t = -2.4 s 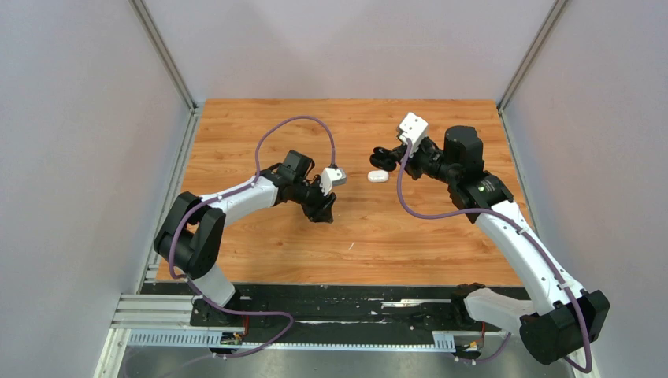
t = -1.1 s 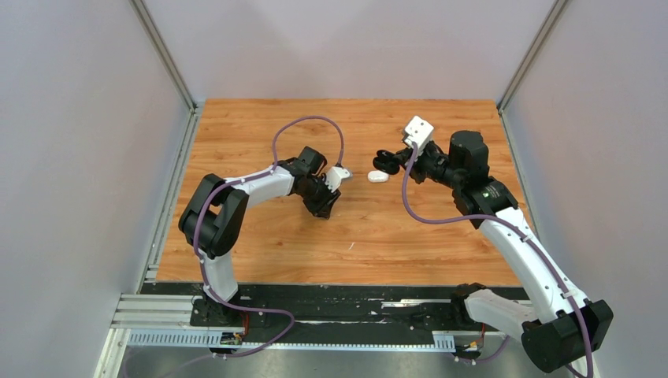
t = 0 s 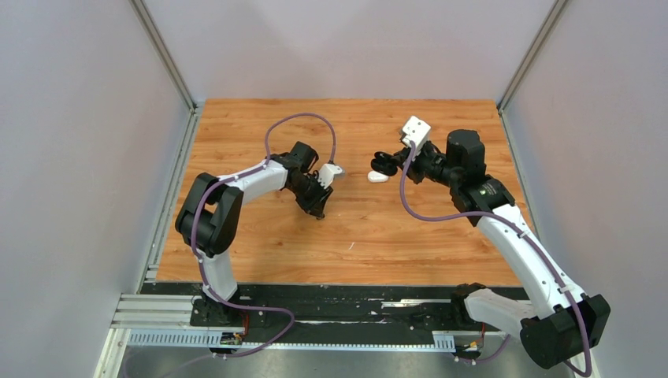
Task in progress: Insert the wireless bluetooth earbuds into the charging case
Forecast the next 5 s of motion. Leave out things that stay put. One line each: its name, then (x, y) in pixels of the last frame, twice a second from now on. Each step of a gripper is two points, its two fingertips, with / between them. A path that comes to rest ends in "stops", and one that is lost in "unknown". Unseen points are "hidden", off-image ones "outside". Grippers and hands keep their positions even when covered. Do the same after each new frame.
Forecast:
robot's left gripper: (319, 213)/(322, 217) (321, 211)/(324, 215) (325, 212)/(328, 216) (325, 216)/(328, 220) (323, 216)/(326, 219) (321, 210)/(325, 215) (313, 198)/(317, 203) (312, 199)/(316, 203) (312, 201)/(316, 205) (314, 202)/(318, 206) (319, 205)/(319, 205)

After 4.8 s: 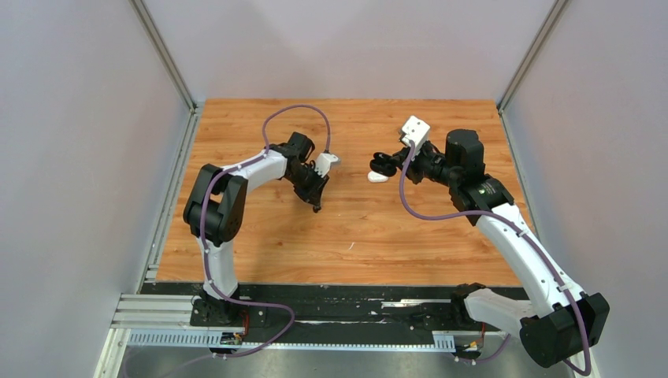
black earbud: (316, 208) (317, 209) (317, 211) (317, 211) (317, 211) (319, 211) (319, 192) (324, 169) (333, 160) hidden hidden
black charging case: (383, 164) (382, 165) (381, 165) (380, 166) (380, 166) (380, 169) (378, 172) (365, 172) (347, 174) (342, 171) (343, 167)
robot's left gripper: (318, 204)/(319, 206) (317, 207)/(317, 207) (314, 202)/(318, 204) (312, 205)/(317, 205) (313, 211)/(317, 211) (319, 211)/(322, 211) (319, 197)/(319, 197) (314, 155)/(314, 155) (332, 161)/(332, 161) (335, 166)/(335, 166) (332, 168)/(332, 168)
robot's right gripper: (390, 159)/(392, 157) (390, 159)/(392, 157) (388, 161)/(389, 159) (387, 161)/(389, 159) (387, 162)/(388, 159) (387, 165)/(388, 163) (386, 166)/(387, 163) (371, 165)/(372, 163) (351, 166)/(351, 164) (344, 164)/(344, 161) (344, 160)/(345, 157)

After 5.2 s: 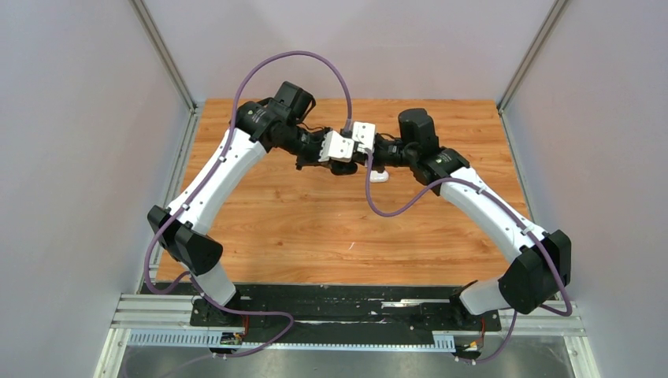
black charging case: (343, 166) (344, 165) (343, 166) (342, 165) (338, 167) (335, 163) (333, 159) (334, 144) (333, 136) (329, 133) (329, 127)
robot's left gripper: (333, 167)/(333, 167) (335, 163)/(335, 163) (335, 164)/(335, 164) (334, 165)/(334, 165) (332, 167)/(332, 170) (334, 153)/(332, 174) (307, 102)/(319, 135) (311, 132)/(319, 148) (321, 129)/(322, 141) (326, 131)/(325, 138) (327, 132)/(326, 138)
robot's right gripper: (345, 159)/(346, 156) (347, 159)/(347, 156) (346, 160)/(346, 157) (344, 157)/(344, 155) (339, 159)/(340, 156) (339, 152)/(340, 149) (338, 153)/(338, 150) (339, 139)/(340, 136) (339, 130)/(340, 127) (333, 127)/(335, 124) (333, 121)/(335, 118)

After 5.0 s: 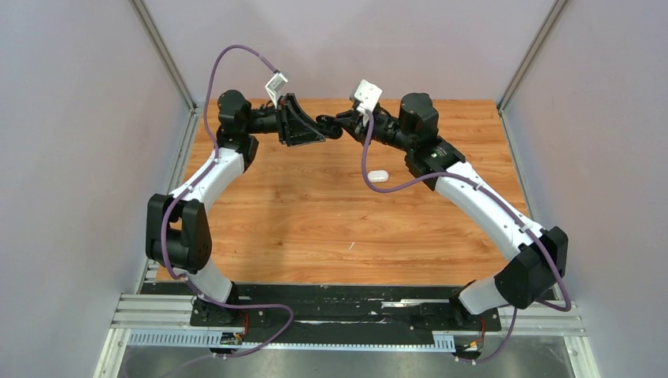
robot's right gripper: (333, 121)/(335, 118) (333, 121)/(334, 119) (333, 121)/(335, 118) (333, 121)/(334, 118) (332, 121)/(334, 118) (334, 120)/(336, 118) (336, 124)/(343, 113) (348, 128)/(360, 107) (330, 155)/(338, 125) (324, 161)/(330, 131) (336, 153)/(347, 120)

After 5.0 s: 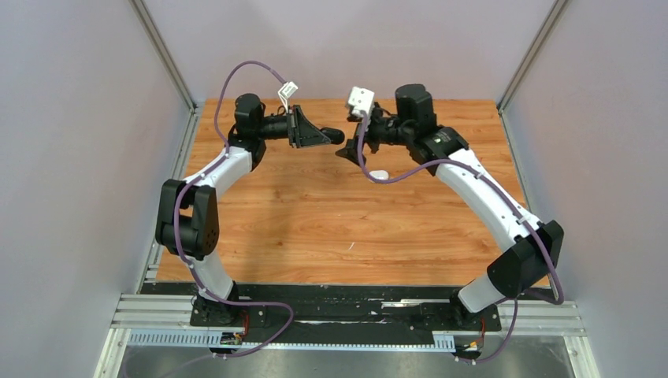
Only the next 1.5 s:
black charging case: (332, 136) (328, 172) (327, 185) (325, 185)
robot's left gripper: (329, 138)/(330, 139) (326, 176)/(329, 174) (321, 189)/(330, 185) (269, 173)/(293, 175)
robot's right gripper: (337, 152)/(348, 119) (366, 141)/(389, 119) (371, 152)/(395, 135) (382, 114)/(415, 107)

